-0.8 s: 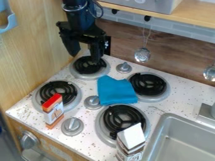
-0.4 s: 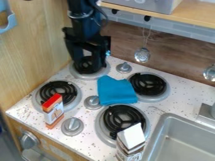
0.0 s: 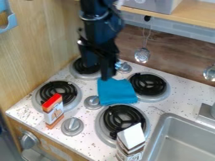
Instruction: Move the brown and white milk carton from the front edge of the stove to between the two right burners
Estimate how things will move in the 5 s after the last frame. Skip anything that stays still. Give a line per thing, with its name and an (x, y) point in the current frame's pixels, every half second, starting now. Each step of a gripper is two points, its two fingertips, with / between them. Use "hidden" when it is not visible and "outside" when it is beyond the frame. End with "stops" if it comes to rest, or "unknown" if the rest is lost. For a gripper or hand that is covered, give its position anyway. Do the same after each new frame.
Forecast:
brown and white milk carton: (131, 146) (131, 146) (131, 146) (131, 146) (131, 148) (134, 144) (139, 135) (148, 118) (155, 99) (154, 95) (155, 95)
black robot gripper: (88, 67)/(105, 80) (112, 95)/(128, 115) (126, 117)/(138, 139) (132, 124)/(142, 146) (131, 128)/(141, 150) (132, 125)/(142, 147) (136, 118)/(146, 138) (144, 102)/(155, 120) (151, 84)/(162, 99) (150, 81)/(161, 95) (150, 81)/(162, 94)

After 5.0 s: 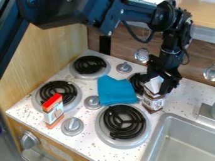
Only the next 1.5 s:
black robot gripper: (150, 81)/(162, 94) (146, 86)/(159, 100) (141, 78)/(156, 92) (124, 75)/(140, 91)

